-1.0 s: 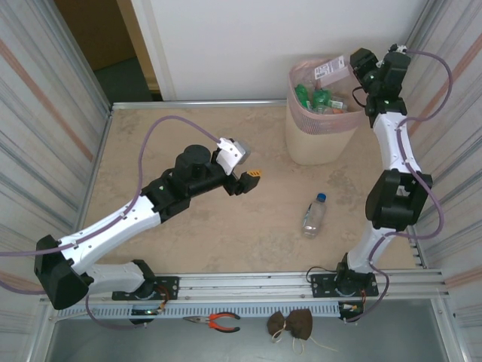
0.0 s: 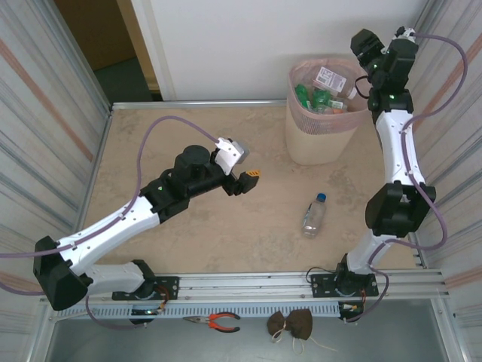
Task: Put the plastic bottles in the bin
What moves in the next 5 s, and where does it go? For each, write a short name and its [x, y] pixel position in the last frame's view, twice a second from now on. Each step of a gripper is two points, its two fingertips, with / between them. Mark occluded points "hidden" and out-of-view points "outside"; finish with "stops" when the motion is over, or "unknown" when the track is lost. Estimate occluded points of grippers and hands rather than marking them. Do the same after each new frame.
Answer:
clear bottle with blue cap: [314, 216] [314, 216] [314, 216] [314, 216] [314, 216] [315, 213] [317, 208] [319, 203] [336, 168] [357, 117] [360, 79]
robot's left gripper: [244, 155]/[259, 172] [246, 157]/[261, 174] [258, 168]/[271, 182] [254, 167]/[268, 180] [252, 166]/[267, 179] [251, 166]/[266, 178] [250, 165]/[265, 177] [250, 165]/[265, 177] stops
robot's right gripper: [361, 35]/[372, 48] [346, 63]/[358, 73] [344, 100]/[359, 106] [327, 168]/[341, 175] [311, 194]/[331, 204] [302, 204]/[321, 212] [304, 205]/[319, 211] [313, 194]/[327, 200] [330, 156]/[346, 162] [349, 106]/[368, 109] [348, 66]/[366, 59]

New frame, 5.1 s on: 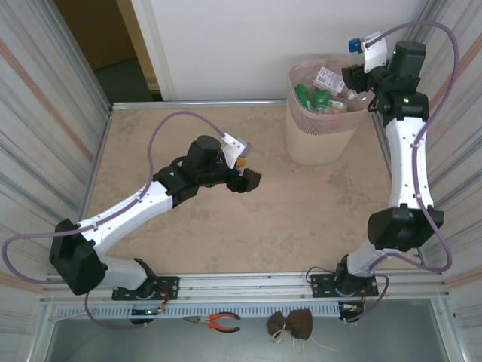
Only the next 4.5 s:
clear bottle with blue cap: [360, 74] [352, 84] [343, 92] stops
robot's left gripper: [246, 164]/[261, 176] [245, 163]/[260, 175] [245, 163]/[260, 175] [231, 158]/[248, 170] [192, 162]/[216, 170] [169, 170]/[195, 177] [149, 169]/[175, 171] [145, 169]/[170, 169] [152, 168]/[176, 171] [152, 168]/[176, 171]
robot's right gripper: [348, 67]/[364, 59] [336, 82]/[354, 71] [335, 79]/[357, 66] [342, 88]/[362, 85] [333, 128]/[360, 126] [325, 165]/[351, 166] [323, 175]/[348, 178] [322, 169]/[346, 172] [321, 164]/[345, 166] [321, 164]/[346, 166]

